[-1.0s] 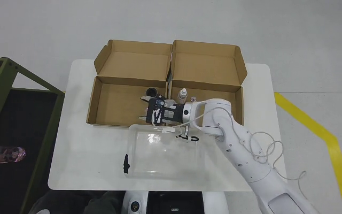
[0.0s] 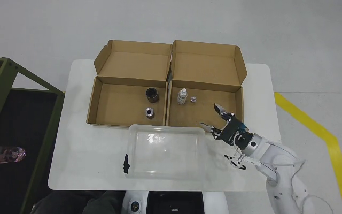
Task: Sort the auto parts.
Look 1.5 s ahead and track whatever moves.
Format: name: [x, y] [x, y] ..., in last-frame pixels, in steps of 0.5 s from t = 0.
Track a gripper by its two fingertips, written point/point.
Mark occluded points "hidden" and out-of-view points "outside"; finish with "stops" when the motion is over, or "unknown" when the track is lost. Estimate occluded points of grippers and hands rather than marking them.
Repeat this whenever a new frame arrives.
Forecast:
robot's right gripper: [198, 125]/[214, 105] [222, 134]/[249, 110] [230, 135]/[261, 112] [230, 135]/[261, 112]

